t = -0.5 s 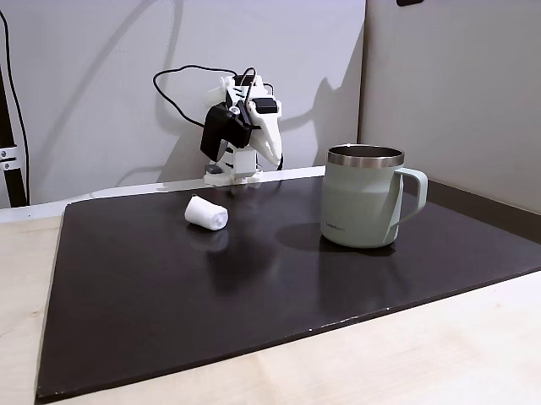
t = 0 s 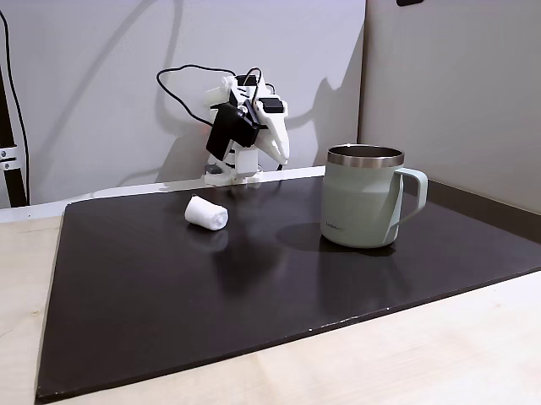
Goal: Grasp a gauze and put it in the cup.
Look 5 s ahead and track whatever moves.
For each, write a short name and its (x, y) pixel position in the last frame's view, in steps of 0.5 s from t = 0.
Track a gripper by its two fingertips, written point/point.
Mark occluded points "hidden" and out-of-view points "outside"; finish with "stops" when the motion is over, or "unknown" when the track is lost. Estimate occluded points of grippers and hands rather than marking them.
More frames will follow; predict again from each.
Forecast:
white gauze roll: (206, 213) (206, 213) (206, 213) (206, 213) (206, 213) (206, 213) (206, 213) (206, 213) (210, 213) (212, 208) (244, 166)
white robot gripper: (286, 162)/(282, 164) (262, 150)/(261, 151) (238, 139)/(240, 138) (223, 126)/(227, 128) (218, 132)/(222, 134) (191, 152)/(214, 153) (179, 191)/(210, 183) (177, 222)/(207, 208) (197, 219)/(215, 209) (204, 213)/(214, 205) (238, 170)/(242, 166)

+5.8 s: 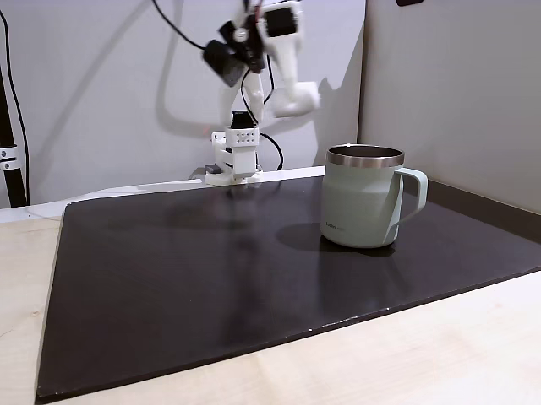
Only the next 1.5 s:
white gauze roll: (295, 100) (342, 103) (360, 127) (368, 142)
white robot gripper: (292, 100)/(287, 103) (341, 102)/(334, 108) (362, 113)/(352, 121) (374, 111)/(360, 125)

